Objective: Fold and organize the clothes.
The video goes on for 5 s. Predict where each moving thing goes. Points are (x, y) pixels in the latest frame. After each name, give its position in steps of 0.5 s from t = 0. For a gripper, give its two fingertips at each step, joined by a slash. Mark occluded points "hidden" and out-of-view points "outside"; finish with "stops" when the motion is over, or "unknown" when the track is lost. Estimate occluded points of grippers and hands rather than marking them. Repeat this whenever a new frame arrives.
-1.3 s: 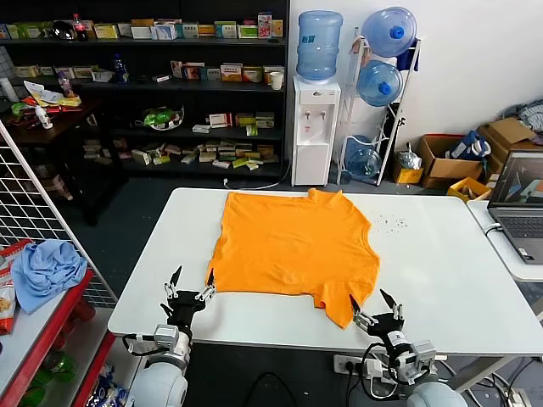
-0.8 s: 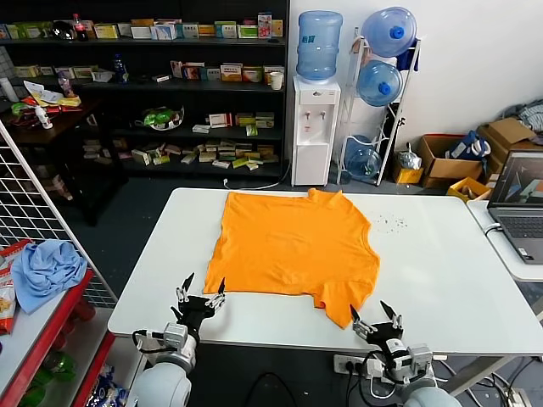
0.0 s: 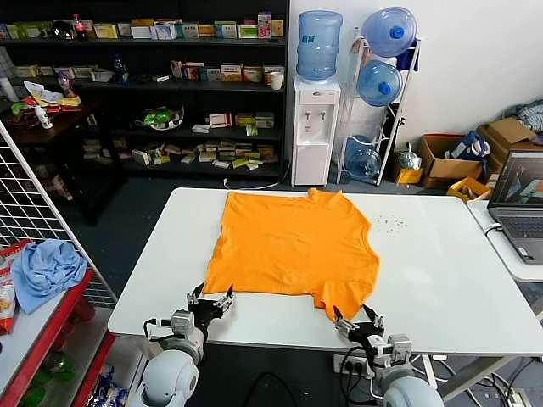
orange T-shirt: (297, 250) (297, 251) (297, 252) (297, 255) (300, 268) (301, 264) (299, 256) (299, 253) (299, 252) (300, 254) (301, 258)
robot's left gripper: (203, 283)/(232, 285) (208, 287)/(223, 287) (215, 289)/(217, 289) (213, 288)/(215, 288) (210, 307)/(212, 307) (213, 289)/(214, 290) (222, 276)/(224, 276) (225, 265)/(227, 265) (213, 266)/(231, 272) (203, 276)/(232, 283) (210, 284)/(223, 286)
robot's right gripper: (364, 308)/(334, 308) (357, 306)/(343, 306) (352, 307)/(350, 307) (360, 317)/(358, 318) (377, 333)/(374, 334) (382, 305)/(379, 305) (379, 273)/(376, 274) (371, 257)/(366, 258) (387, 268)/(365, 273) (399, 289)/(370, 294) (393, 298)/(382, 300)

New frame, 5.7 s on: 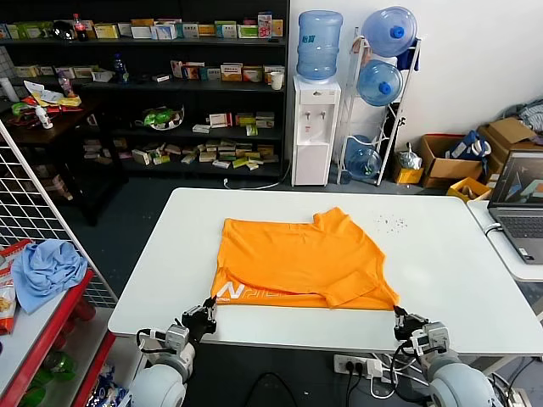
robot's left gripper: (213, 295)/(215, 295) (217, 307)/(223, 308) (202, 291)/(226, 298) (206, 252)/(235, 259) (222, 231)/(248, 235) (218, 227)/(243, 229) (215, 227)/(239, 228) (222, 226)/(234, 226) (227, 220)/(228, 220) (227, 222)/(234, 222) (226, 221)/(247, 223)
robot's right gripper: (398, 309)/(395, 310) (404, 314)/(394, 316) (413, 287)/(384, 293) (407, 248)/(378, 251) (393, 226)/(367, 227) (370, 222)/(347, 221) (358, 230)/(338, 229) (347, 225)/(340, 225) (347, 222)/(345, 222) (354, 226)/(352, 226) (348, 228)/(346, 228)

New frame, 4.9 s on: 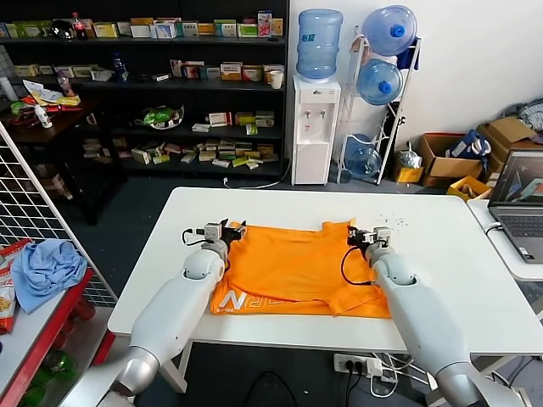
orange T-shirt: (305, 271) (305, 271) (300, 270) (297, 275) (298, 284) (304, 292) (305, 292) (305, 292) (294, 288) (241, 278) (236, 276)
robot's left gripper: (227, 219)/(245, 220) (229, 228)/(245, 229) (231, 231)/(234, 231) (219, 235)/(221, 235) (215, 256)/(217, 257) (213, 274)/(224, 276) (205, 286)/(231, 286) (218, 289)/(231, 289) (214, 279)/(216, 279) (166, 262)/(168, 262) (167, 250)/(169, 250)
robot's right gripper: (350, 228)/(348, 228) (346, 230)/(345, 230) (349, 227)/(347, 227) (365, 239)/(363, 240) (380, 264)/(378, 264) (390, 286)/(378, 290) (397, 289)/(367, 298) (398, 288)/(367, 297) (396, 282)/(365, 289) (391, 268)/(359, 274) (396, 267)/(364, 272)

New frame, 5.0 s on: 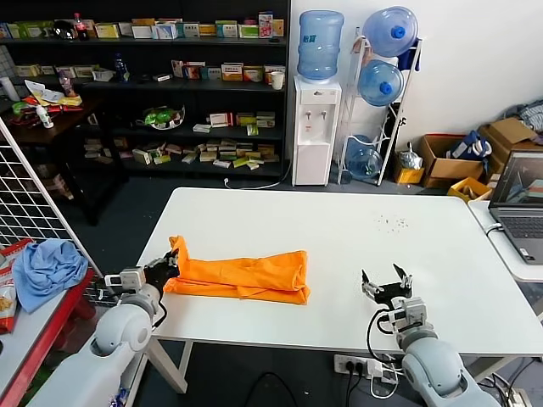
orange T-shirt: (236, 276) (253, 275) (262, 276) (264, 278) (265, 279) (265, 279) (265, 279) (265, 279) (255, 277) (212, 270) (150, 256)
robot's left gripper: (167, 250)/(169, 250) (232, 253)/(234, 253) (282, 261)/(285, 261) (281, 258)/(301, 255) (228, 266)/(256, 263) (213, 271)/(239, 271) (214, 273)/(239, 273) (224, 275)/(238, 276) (226, 274)/(228, 274) (189, 268)/(191, 268) (116, 247)/(119, 247)
robot's right gripper: (396, 267)/(364, 272) (399, 269)/(367, 275) (397, 266)/(366, 272) (395, 266)/(364, 272) (393, 267)/(362, 274) (398, 268)/(367, 275) (399, 265)/(368, 272) (399, 263)/(367, 270) (396, 261)/(365, 268) (387, 256)/(356, 264) (377, 254)/(346, 262)

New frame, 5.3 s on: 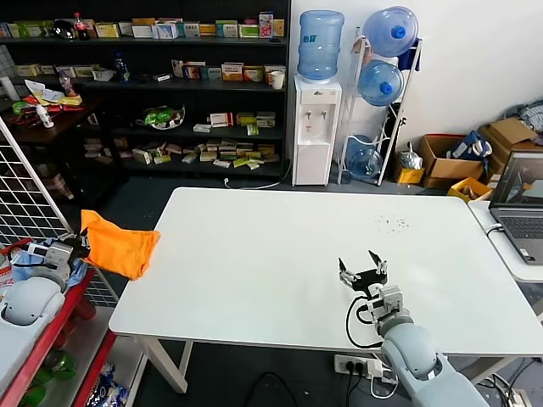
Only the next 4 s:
orange T-shirt: (118, 247) (130, 249) (142, 252) (158, 255) (195, 257) (232, 260) (261, 262) stops
robot's left gripper: (87, 229)/(90, 229) (88, 224)/(91, 225) (103, 226)/(106, 227) (159, 241)/(162, 241) (214, 257)/(217, 258) (272, 256)/(274, 256) (296, 244)/(311, 245) (249, 246)/(279, 250) (190, 262)/(221, 270)
robot's right gripper: (372, 253)/(342, 261) (370, 256)/(340, 263) (370, 258)/(340, 265) (377, 259)/(346, 266) (383, 262)/(352, 270) (395, 267)/(364, 274) (398, 267)/(367, 274) (393, 261)/(362, 266) (399, 260)/(368, 265)

